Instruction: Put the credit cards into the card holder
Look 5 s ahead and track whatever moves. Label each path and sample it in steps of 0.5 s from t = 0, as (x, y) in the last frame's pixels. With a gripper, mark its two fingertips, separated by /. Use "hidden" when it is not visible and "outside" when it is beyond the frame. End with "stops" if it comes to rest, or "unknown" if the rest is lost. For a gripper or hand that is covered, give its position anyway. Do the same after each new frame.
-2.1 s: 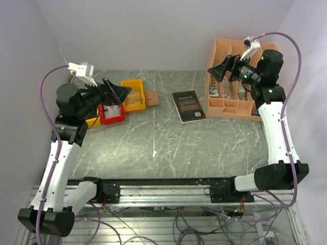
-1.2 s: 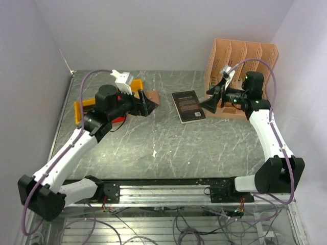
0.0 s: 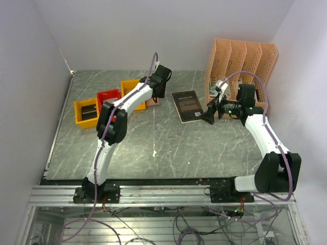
brown leather card holder: (152, 99) hidden hidden hidden hidden (168, 141) stops
robot's left gripper: (156, 95)/(161, 96) (155, 100)/(162, 103) (159, 104)/(159, 104) (163, 118)/(163, 118) (164, 145)/(169, 152) (156, 141)/(164, 142) (154, 142)/(157, 140) (156, 143)/(158, 142) (160, 143)/(160, 142) stops
robot's right gripper: (199, 116)/(207, 105) (199, 116)/(207, 105) (198, 116)/(207, 105) (197, 120)/(204, 107) (198, 133)/(200, 116) (187, 144)/(184, 131) (167, 141)/(165, 133) (164, 142)/(162, 134) (165, 143)/(163, 136) (165, 140)/(164, 137) (165, 135)/(165, 134)

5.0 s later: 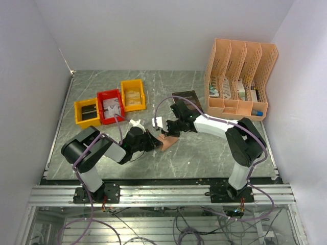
brown leather card holder: (167, 141) (167, 141) (167, 141) (167, 141) (167, 141) (168, 141) (177, 148) (177, 148) (178, 144) (179, 136) (176, 139)
robot's left gripper: (162, 143)/(162, 143) (162, 143)/(162, 143) (162, 143)/(162, 143) (162, 143)/(162, 143) (155, 139)/(160, 138) (153, 138)/(156, 137) (154, 138)/(159, 137) (158, 141)/(163, 140) (158, 140)/(163, 139) (154, 139)/(159, 138) (154, 138)/(159, 137)
robot's right gripper: (165, 136)/(165, 135) (164, 139)/(164, 134) (164, 139)/(164, 135) (165, 136)/(165, 134) (165, 132)/(165, 131) (172, 134)/(172, 133) (180, 133)/(180, 132) (182, 145)/(183, 134) (181, 143)/(181, 143) (188, 126)/(188, 126) (177, 148)/(177, 147)

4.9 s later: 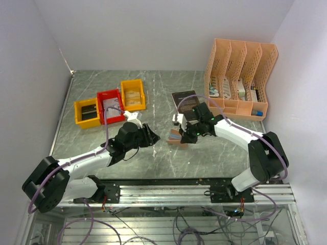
brown leather card holder: (178, 138) (174, 142) (175, 143) (177, 140) (177, 139) (175, 139) (170, 140) (175, 139) (179, 138) (179, 139) (177, 140)
robot's left gripper: (154, 138)/(159, 137) (156, 138)/(161, 137) (165, 142)/(166, 142) (168, 140)/(169, 140) (169, 139)/(170, 139) (169, 139)/(171, 139) (171, 136)/(173, 136) (174, 138)/(177, 137) (179, 136)/(182, 136) (179, 136)/(182, 136) (176, 138)/(180, 139)
robot's right gripper: (181, 142)/(181, 141) (176, 154)/(176, 148) (178, 149)/(178, 143) (180, 136)/(182, 130) (182, 140)/(184, 129) (182, 132)/(182, 131) (181, 139)/(181, 139) (185, 136)/(186, 136) (191, 134)/(194, 132) (185, 130)/(185, 130) (188, 139)/(188, 139)

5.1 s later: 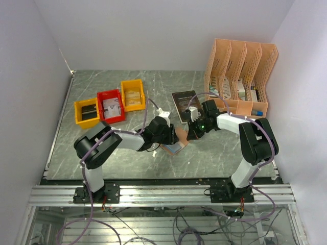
robot's left gripper: (174, 139)/(178, 140) (166, 143)/(170, 143) (163, 145)/(165, 145) (162, 149)/(162, 149) (163, 149)/(163, 149) (165, 146)/(165, 146) (166, 146)/(166, 146) (166, 145)/(166, 145) (165, 145)/(165, 145) (167, 140)/(168, 140) (166, 138)/(166, 138)
robot's right gripper: (187, 139)/(188, 139) (181, 141)/(182, 140) (171, 150)/(174, 140) (169, 154)/(174, 140) (169, 153)/(174, 140) (169, 152)/(174, 140) (169, 151)/(174, 140) (171, 149)/(175, 141) (173, 147)/(175, 142) stops

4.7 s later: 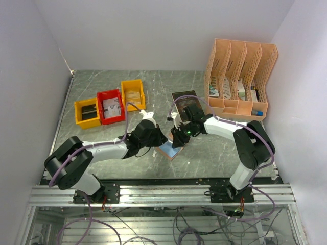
robot's left gripper: (166, 138)/(166, 138) (166, 140)/(166, 140) (169, 139)/(169, 139) (173, 136)/(173, 136) (175, 137)/(175, 137) (175, 137)/(175, 137) (178, 136)/(178, 136) (172, 138)/(172, 138) (167, 144)/(167, 144) (168, 137)/(169, 137) (162, 137)/(163, 138)
robot's right gripper: (173, 147)/(174, 144) (173, 145)/(174, 144) (172, 147)/(175, 142) (181, 135)/(184, 129) (183, 135)/(187, 131) (184, 134)/(187, 131) (182, 140)/(183, 139) (184, 141)/(184, 140) (183, 141)/(183, 140) (181, 141)/(182, 140) (178, 142)/(179, 140)

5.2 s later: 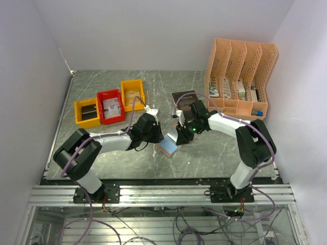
robot's left gripper: (161, 137)/(162, 137) (154, 136)/(156, 136) (152, 138)/(153, 138) (158, 135)/(159, 135) (160, 138)/(161, 138) (158, 137)/(159, 137) (153, 125)/(157, 126) (138, 110)/(146, 109) (129, 97)/(136, 97) (129, 95)/(135, 96) (131, 97)/(138, 98)
robot's right gripper: (177, 144)/(177, 142) (176, 153)/(177, 151) (171, 151)/(171, 149) (172, 140)/(173, 137) (178, 139)/(180, 136) (178, 138)/(180, 135) (175, 140)/(176, 137) (175, 140)/(176, 137) (175, 139)/(176, 136) stops

